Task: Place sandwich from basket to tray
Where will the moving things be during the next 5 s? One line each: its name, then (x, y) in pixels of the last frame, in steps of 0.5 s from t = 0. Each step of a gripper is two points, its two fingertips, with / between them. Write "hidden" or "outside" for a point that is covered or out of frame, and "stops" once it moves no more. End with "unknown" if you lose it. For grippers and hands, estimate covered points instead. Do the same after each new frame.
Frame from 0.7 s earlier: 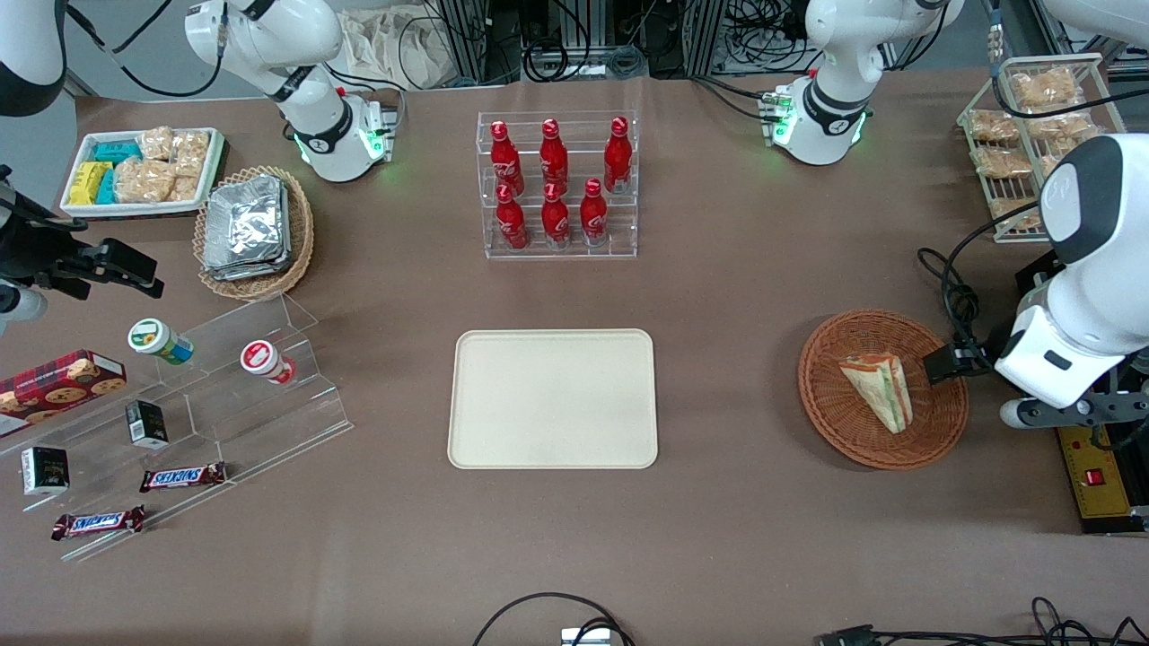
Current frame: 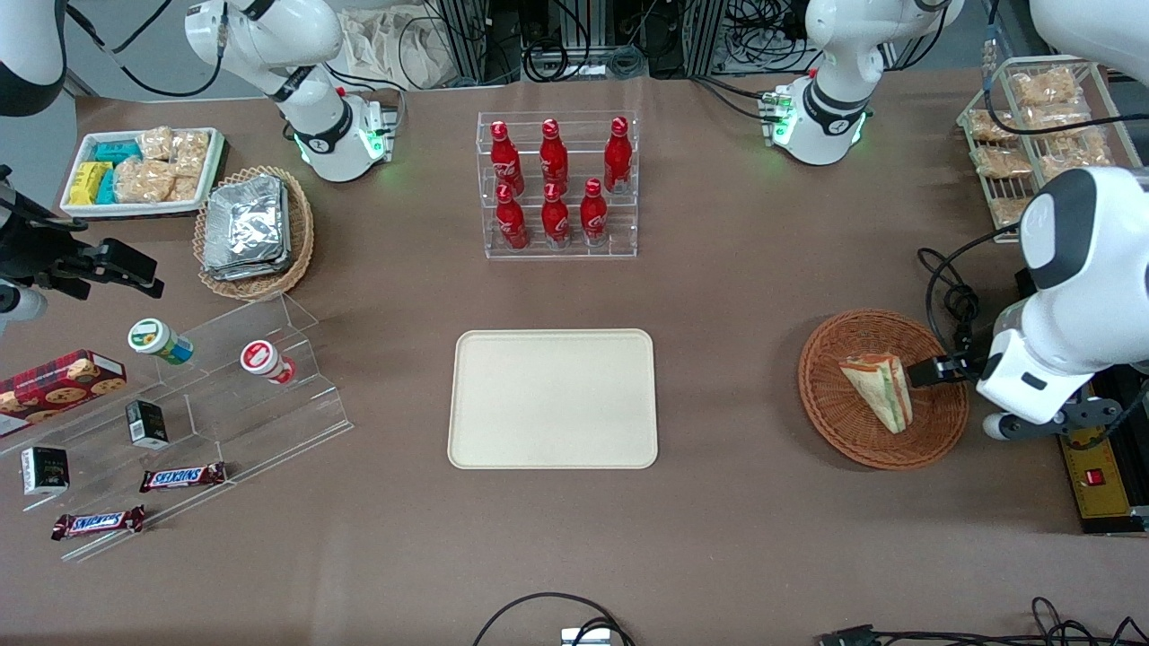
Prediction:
gripper: (918, 381)/(981, 369) (891, 390)/(938, 360) (885, 403)/(925, 369) (877, 399)/(912, 367) (869, 394)/(902, 363) (876, 378)/(892, 363) (882, 368)/(893, 363) (752, 345)/(762, 344) (643, 367)/(652, 366) (628, 375)/(636, 374) (617, 376)/(646, 375)

